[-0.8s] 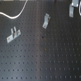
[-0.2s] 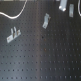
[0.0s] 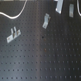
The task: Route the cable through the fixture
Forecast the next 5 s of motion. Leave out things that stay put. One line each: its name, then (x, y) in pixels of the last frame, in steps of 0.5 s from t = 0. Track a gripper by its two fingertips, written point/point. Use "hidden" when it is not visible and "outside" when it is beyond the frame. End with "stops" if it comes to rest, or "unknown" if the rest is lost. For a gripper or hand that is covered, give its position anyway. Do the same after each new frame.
white cable: (24, 6) (25, 4) (26, 2) (47, 1) (55, 2) (55, 2) (58, 4) (59, 4) (60, 4) (60, 5) (61, 5)
robot gripper: outside outside outside (71, 4)/(72, 3) (66, 7)/(67, 6) (65, 9)/(67, 8) (61, 10)/(63, 9) (60, 7)/(61, 6) (58, 5)/(59, 4) (58, 6)/(59, 5) (60, 5)/(62, 4)

